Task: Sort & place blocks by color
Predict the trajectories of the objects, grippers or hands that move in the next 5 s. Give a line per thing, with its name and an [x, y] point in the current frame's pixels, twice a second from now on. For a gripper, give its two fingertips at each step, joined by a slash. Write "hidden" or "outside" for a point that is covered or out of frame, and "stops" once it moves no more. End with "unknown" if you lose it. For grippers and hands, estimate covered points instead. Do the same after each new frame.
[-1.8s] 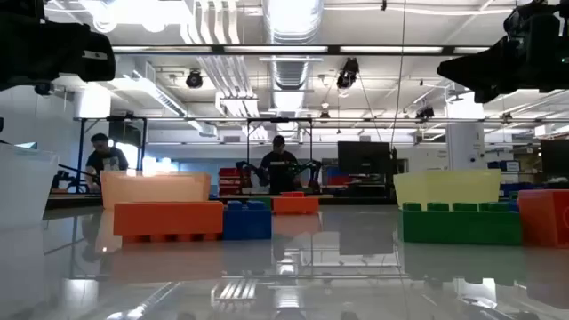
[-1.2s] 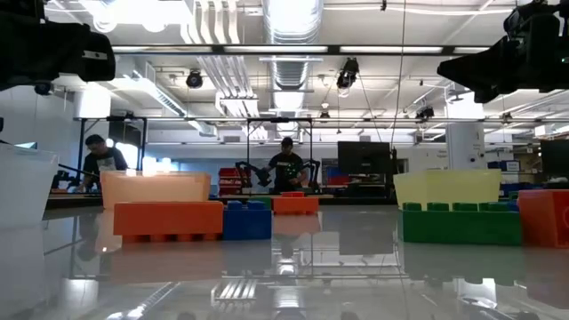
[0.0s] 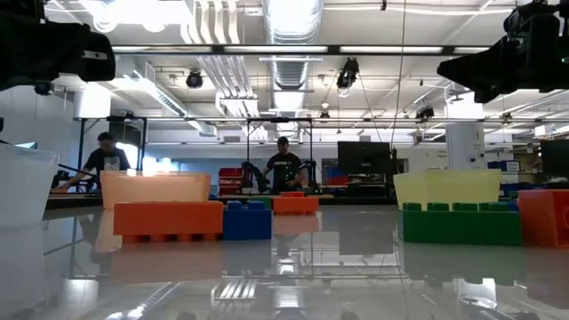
robot's left gripper: [87, 49]/[85, 49] [87, 49]/[85, 49] [87, 49]/[85, 49] outside outside outside [204, 43]/[204, 43] [242, 104]/[242, 104] [260, 172]/[260, 172] [265, 181]/[267, 181] [250, 189]/[268, 183]
robot's right gripper: [436, 87]/[434, 89] [436, 87]/[434, 89] [436, 87]/[434, 89] [438, 77]/[436, 83] [441, 39]/[439, 44] outside/[450, 0] [449, 3]/[447, 7] [447, 7]/[445, 11] [447, 7]/[445, 11] [446, 10]/[444, 13] [445, 14]/[443, 18]

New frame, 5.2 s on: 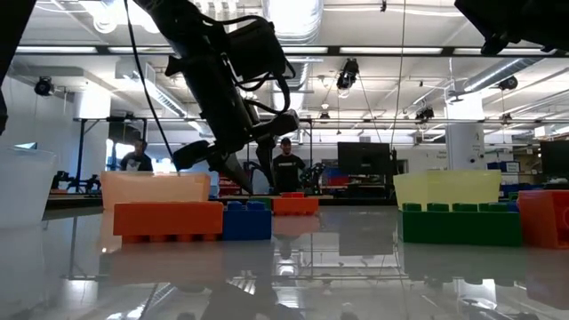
green block: [254, 206] [252, 206] [240, 206] [231, 207] [231, 207] [231, 207] [231, 207] [231, 207] [230, 207] [210, 135] [198, 92]
robot's left gripper: [250, 189]/[268, 183] [243, 198]/[261, 193] [225, 200]/[243, 198] [227, 179]/[246, 175] [230, 161]/[239, 160] [221, 177]/[235, 177] [221, 183]/[254, 184] [214, 205]/[247, 206] [220, 208]/[237, 209] [223, 160]/[236, 160] [25, 32]/[16, 5]
robot's right gripper: [444, 15]/[443, 18] [444, 15]/[442, 18] [444, 15]/[442, 19] [444, 15]/[442, 19] [444, 15]/[442, 19] [443, 18]/[441, 21] [442, 18]/[441, 22] [442, 19]/[441, 22] [442, 19]/[441, 22] [442, 20]/[440, 23] [439, 27]/[437, 30]

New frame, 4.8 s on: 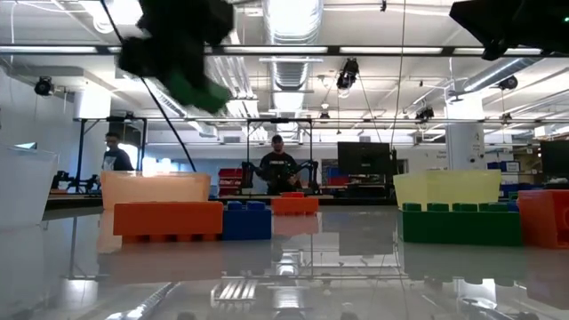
robot's left gripper: [171, 93]/[181, 81] outside outside outside [99, 102]/[88, 92] [235, 74]/[231, 79] [230, 71]/[230, 72] [201, 49]/[201, 47] stops
robot's right gripper: [439, 26]/[438, 29] [438, 27]/[437, 30] [439, 27]/[437, 30] [439, 27]/[437, 30] [438, 24]/[437, 27] [410, 32]/[409, 36] [360, 40]/[361, 43] [313, 83]/[314, 84] [298, 139]/[296, 139] [288, 166]/[286, 165] [292, 179]/[287, 176]

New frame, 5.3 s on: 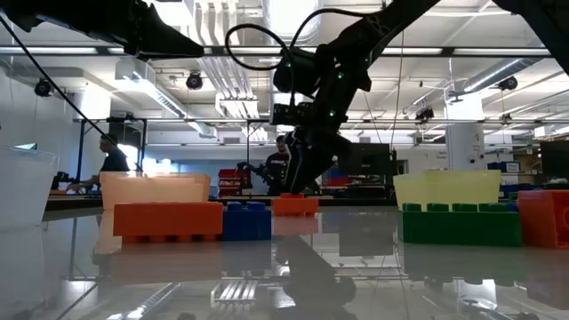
robot's left gripper: [201, 53]/[202, 51] [202, 53]/[202, 51] [202, 53]/[202, 51] [202, 53]/[202, 51] [202, 52]/[202, 50] [203, 49]/[203, 47] [213, 68]/[214, 65] [242, 98]/[243, 94] [216, 140]/[213, 135] [172, 182]/[172, 182] [174, 200]/[174, 200]
robot's right gripper: [294, 192]/[288, 188] [293, 208]/[289, 205] [289, 195]/[288, 194] [371, 154]/[373, 153] [431, 169]/[437, 167] [425, 174]/[435, 171] [401, 138]/[410, 138] [355, 92]/[358, 95] [354, 84]/[354, 85] stops

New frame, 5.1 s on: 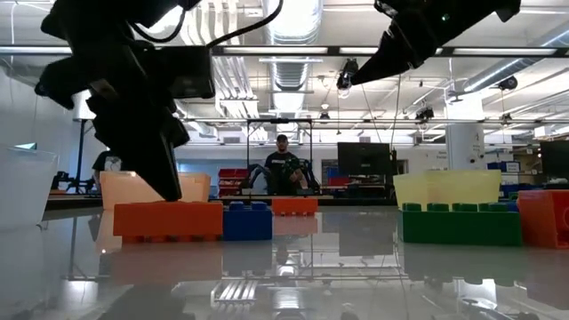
long green block: hidden hidden hidden hidden [173, 156] [148, 81] hidden hidden hidden hidden hidden
robot's left gripper: [174, 194]/[174, 194] [188, 165]/[187, 165] [201, 199]/[194, 199] [194, 212]/[190, 214] [200, 157]/[196, 152] [76, 86]/[73, 72] outside outside outside outside outside
robot's right gripper: [352, 81]/[352, 82] [352, 81]/[352, 82] [352, 83]/[353, 84] [352, 83]/[352, 84] [352, 84]/[352, 84] [352, 83]/[352, 84] [351, 83]/[352, 84] [351, 83]/[352, 84] [351, 82]/[351, 83] [332, 13]/[334, 14] [328, 40]/[330, 41]

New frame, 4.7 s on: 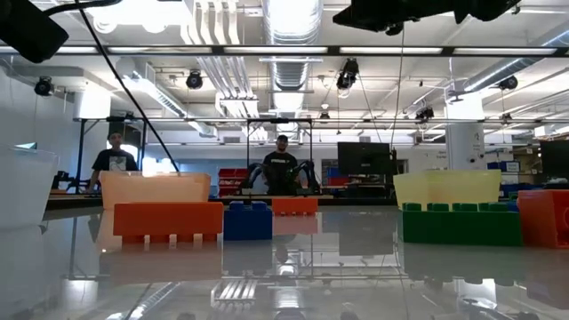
robot's left gripper: outside outside outside outside outside outside [31, 124]/[36, 114] [139, 124]/[141, 114] [221, 111]/[216, 108] [226, 81]/[223, 78] [222, 60]/[221, 59]
robot's right gripper: [334, 20]/[336, 20] [332, 51]/[333, 52] [330, 47]/[331, 48] [330, 48]/[331, 49] [331, 51]/[332, 51] [332, 53]/[332, 54] [333, 60]/[334, 60] [338, 74]/[339, 74] [336, 71]/[337, 71] [330, 54]/[330, 55] [306, 68]/[307, 69]

